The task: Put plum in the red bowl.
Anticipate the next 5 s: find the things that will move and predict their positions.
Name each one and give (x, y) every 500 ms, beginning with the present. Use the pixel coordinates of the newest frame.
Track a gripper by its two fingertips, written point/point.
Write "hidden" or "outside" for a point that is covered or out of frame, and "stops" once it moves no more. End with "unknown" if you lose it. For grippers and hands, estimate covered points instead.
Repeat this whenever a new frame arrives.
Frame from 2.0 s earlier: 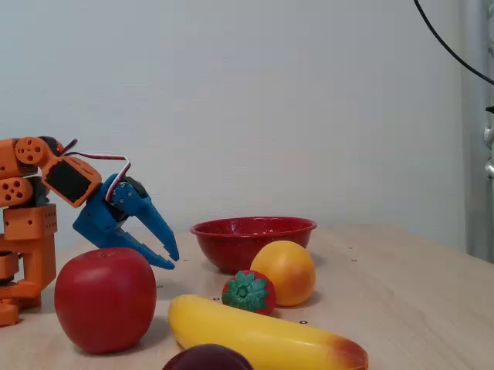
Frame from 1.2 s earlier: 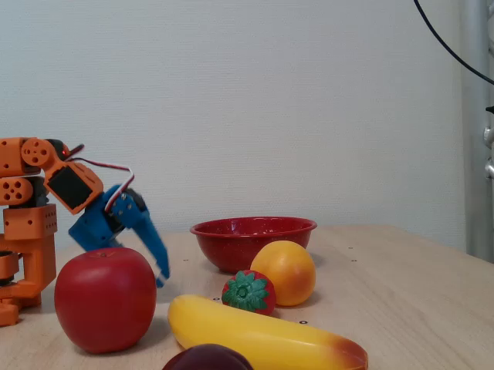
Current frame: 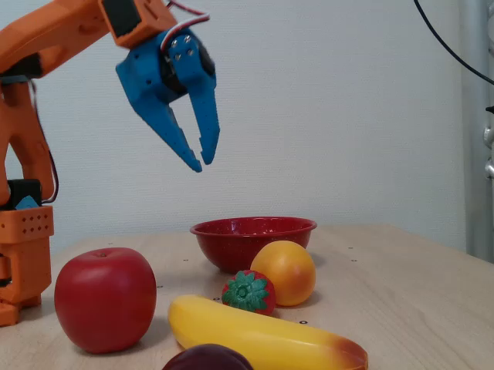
blue gripper: (200, 170)/(208, 163) (158, 218)/(184, 212) (105, 306)/(254, 231) (89, 358)/(296, 266) (95, 368)/(310, 307) (114, 368)/(329, 322) (118, 368)/(335, 321) (117, 368)/(333, 332) (116, 368)/(331, 343) (115, 368)/(326, 357) (115, 368)/(313, 368)

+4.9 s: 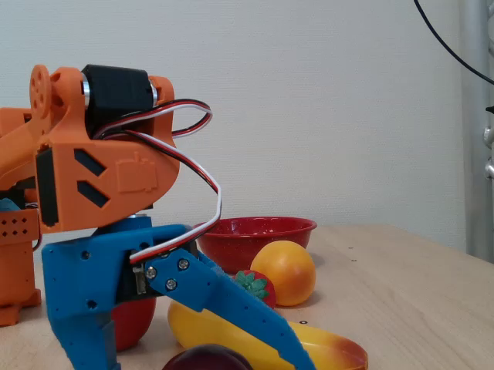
dark purple plum: (208, 368) (207, 368) (195, 368) (198, 333) (222, 199) (239, 112) (236, 142) (240, 202) (260, 234) (273, 239) (275, 239)
blue gripper: (115, 368)/(316, 368) (116, 368)/(295, 368) (121, 368)/(266, 368) (135, 342)/(267, 335) (183, 233)/(281, 201) (219, 143)/(279, 103) (224, 167)/(263, 136) (225, 224)/(261, 206) (230, 227)/(258, 214) (234, 187)/(246, 178) (226, 184)/(230, 176)

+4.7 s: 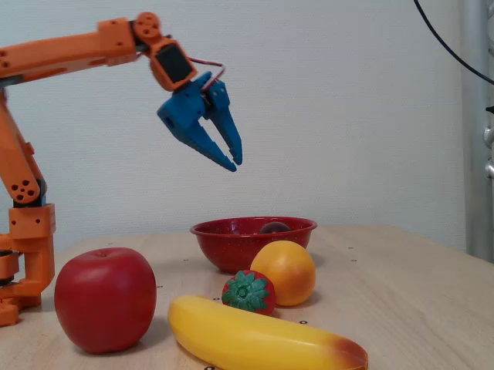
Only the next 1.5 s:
blue gripper: (235, 170)/(240, 163) (222, 191)/(225, 183) (210, 211)/(211, 202) (181, 257)/(184, 249)

